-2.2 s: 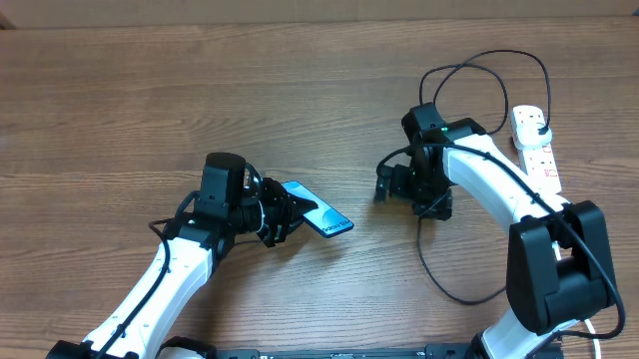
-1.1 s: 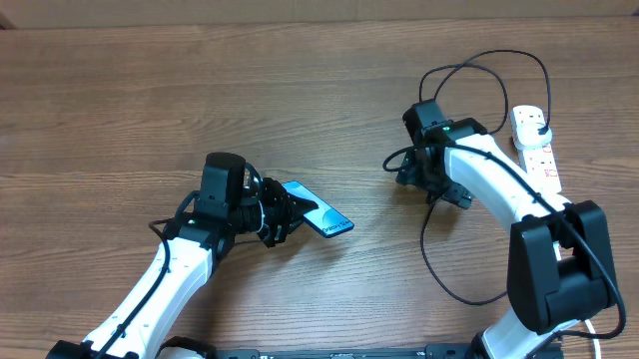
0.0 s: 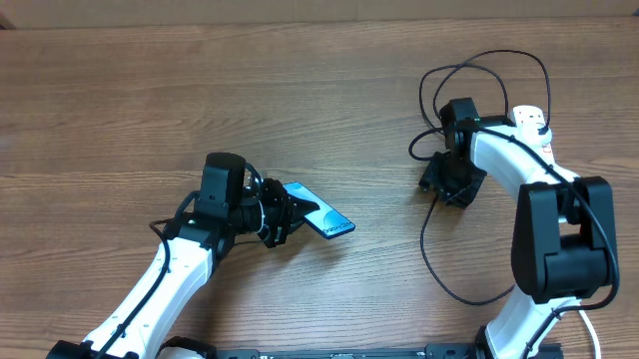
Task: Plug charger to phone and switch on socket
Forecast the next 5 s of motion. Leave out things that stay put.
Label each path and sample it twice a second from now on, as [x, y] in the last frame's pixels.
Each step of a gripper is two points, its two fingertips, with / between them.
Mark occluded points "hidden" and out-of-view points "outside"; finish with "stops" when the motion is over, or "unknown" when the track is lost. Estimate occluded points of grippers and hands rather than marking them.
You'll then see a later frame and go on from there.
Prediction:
Galaxy smartphone: [318, 210] [318, 210] [319, 212] [319, 212] [319, 212] [321, 213] [324, 193] [323, 183] [317, 181] [310, 178] [313, 180]
black charging cable: [476, 149] [476, 149] [476, 147] [475, 147] [475, 147] [474, 148] [476, 159] [470, 165] [460, 168] [454, 172] [452, 172]
robot's left gripper: [315, 208]/[315, 207] [315, 208]/[315, 207] [317, 209]/[317, 209] [317, 210]/[317, 209] [317, 210]/[318, 209] [319, 211]/[319, 211] [321, 206]/[322, 206] [333, 170]/[334, 170] [334, 183]/[334, 183] [312, 176]/[312, 176] [315, 178]/[315, 178]
robot's right gripper: [428, 191]/[448, 201] [434, 190]/[436, 191] [421, 172]/[442, 183] [437, 173]/[446, 178] [437, 178]/[445, 182] [433, 185]/[433, 185] [406, 215]/[406, 215] [415, 219]/[416, 219] [365, 254]/[365, 254] [332, 274]/[332, 274] [328, 264]/[328, 264]

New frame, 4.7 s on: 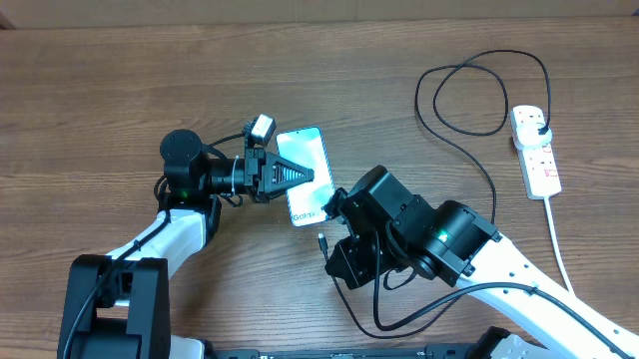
Galaxy smartphone: [307, 177] [316, 182] [316, 182] [315, 182] [312, 179] [281, 165] [275, 161] [284, 166] [287, 171] [291, 173] [293, 174]
robot's left gripper: [312, 176]/[312, 176] [321, 181]/[321, 181] [321, 181]/[321, 181] [321, 181]/[321, 181] [321, 181]/[321, 181] [272, 156]/[272, 156] [279, 161]/[279, 160] [293, 168]/[293, 168] [294, 173]/[293, 173] [298, 175]/[298, 175] [298, 175]/[298, 175]
robot's right gripper: [331, 270]/[331, 270] [328, 263]/[328, 263] [339, 262]/[339, 262] [332, 269]/[332, 269] [334, 266]/[335, 266] [338, 244]/[338, 244] [329, 271]/[329, 271] [321, 278]/[321, 278] [316, 271]/[316, 271] [320, 254]/[320, 254] [318, 259]/[319, 259]

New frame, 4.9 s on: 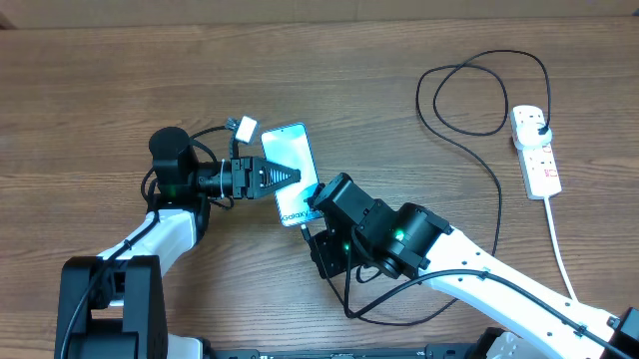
Galaxy smartphone: [293, 175] [293, 174] [221, 151] [219, 154] [219, 154] [219, 155] [237, 158] [267, 165] [269, 166] [274, 168] [275, 169]
robot's left gripper: [298, 175]/[298, 175] [298, 174]/[298, 174] [226, 152]/[226, 152] [225, 154]/[225, 154] [225, 154]/[225, 154] [225, 155]/[225, 155] [253, 161]/[253, 161] [272, 165]/[272, 165] [273, 165]/[272, 165] [280, 169]/[280, 168] [281, 168]/[281, 168]
robot's right gripper: [317, 257]/[317, 257] [320, 260]/[321, 259] [313, 242]/[328, 235] [313, 257]/[329, 249] [307, 256]/[323, 247] [318, 252]/[318, 252] [306, 256]/[306, 256] [308, 264]/[308, 264] [306, 262]/[306, 262] stops

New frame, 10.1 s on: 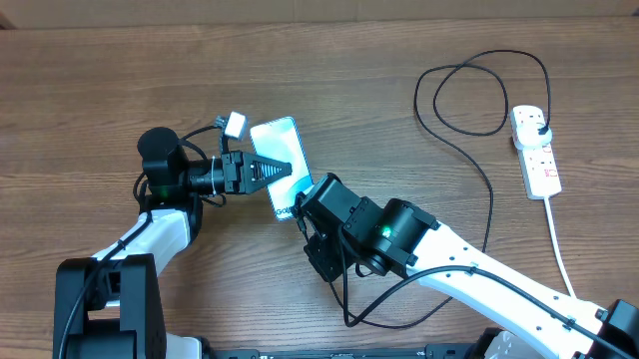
Galaxy smartphone: [283, 168] [283, 169] [283, 169] [283, 168] [283, 168] [283, 168] [283, 168] [245, 157] [215, 151] [210, 154] [216, 159]
robot's left gripper: [290, 169]/[290, 169] [290, 170]/[290, 170] [290, 170]/[290, 170] [290, 168]/[290, 168] [290, 168]/[290, 168] [290, 168]/[290, 168] [290, 168]/[290, 168] [259, 153]/[259, 153] [215, 152]/[215, 152] [216, 154]/[216, 154] [219, 158]/[219, 158]
robot's right gripper: [316, 254]/[316, 254] [317, 253]/[317, 253] [317, 252]/[317, 252] [315, 253]/[316, 253] [317, 252]/[317, 252] [317, 251]/[317, 251] [314, 249]/[314, 249] [302, 251]/[314, 244] [299, 262]/[323, 246] [312, 258]/[312, 258] [312, 255]/[312, 255]

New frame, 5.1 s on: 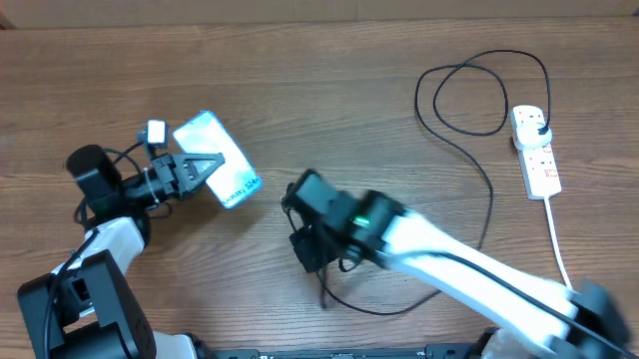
Galaxy smartphone: [218, 160] [262, 167] stops
robot's left gripper: [227, 159]/[226, 159] [267, 166]/[267, 166] stops
robot's right gripper: [305, 249]/[305, 249] [311, 264]/[311, 264] [305, 269]/[305, 269] [306, 268]/[306, 268] [310, 269]/[310, 269] [308, 266]/[308, 266] stops

